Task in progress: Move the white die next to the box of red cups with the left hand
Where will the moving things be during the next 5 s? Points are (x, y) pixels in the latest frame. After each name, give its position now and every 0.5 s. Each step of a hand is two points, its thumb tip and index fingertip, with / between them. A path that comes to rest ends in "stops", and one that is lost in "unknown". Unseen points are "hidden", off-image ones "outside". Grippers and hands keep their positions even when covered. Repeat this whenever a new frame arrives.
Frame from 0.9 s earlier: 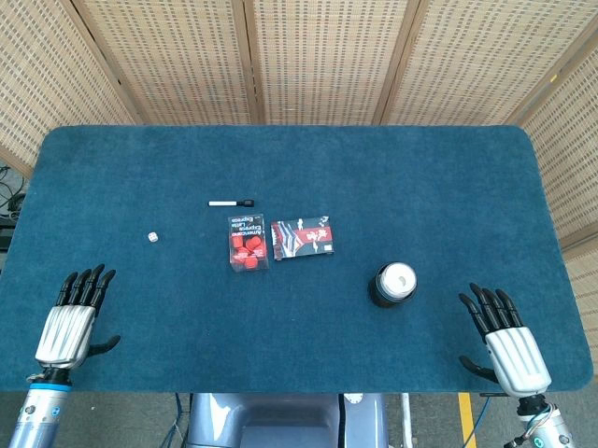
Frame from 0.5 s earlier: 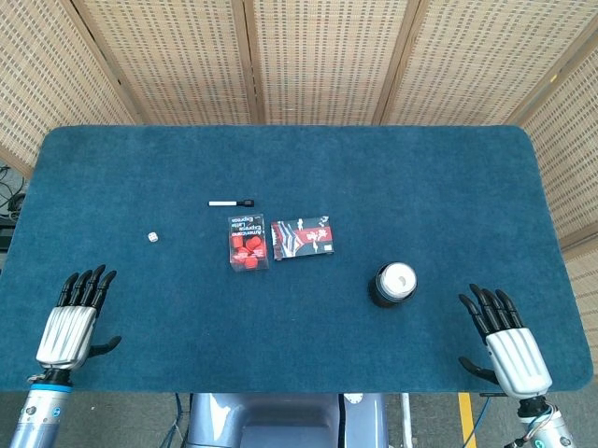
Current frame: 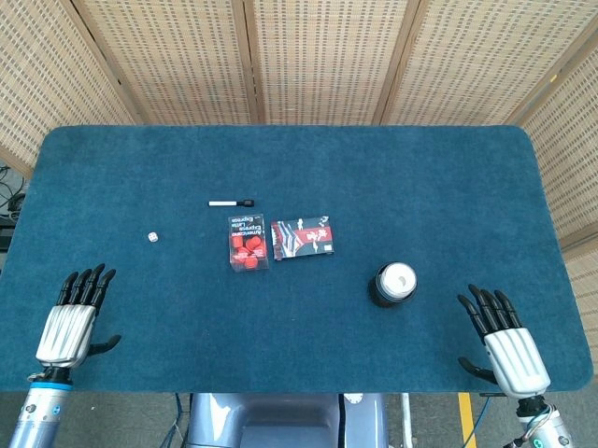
left robot hand: (120, 337)/(114, 271) (119, 326)/(110, 262) (115, 278)/(111, 238) (117, 244)/(115, 221) (131, 242)/(128, 222) (141, 242)/(138, 224) (148, 242)/(146, 226) (152, 243)/(151, 228) (154, 242)/(154, 230) stops

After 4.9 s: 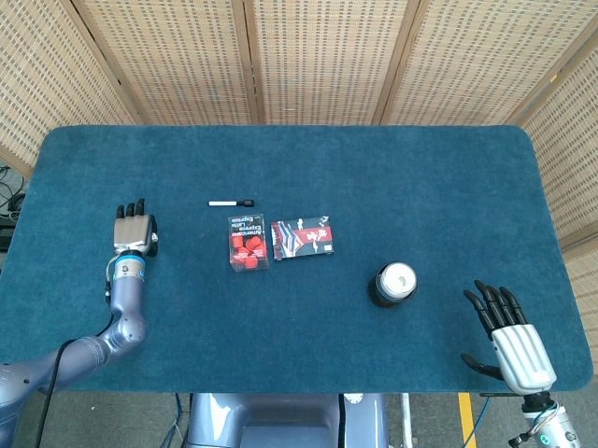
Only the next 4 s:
white die: (152, 237) (152, 239) (171, 232) (193, 228) (196, 229) (222, 255) (217, 264) stops
left robot hand: (154, 242)/(155, 232) (153, 243)/(154, 234) (172, 236)/(174, 227) (194, 233)/(197, 223) (197, 234)/(200, 224) (195, 245)/(198, 210) (178, 272)/(178, 232) (136, 321)/(132, 259) (129, 329)/(122, 267)

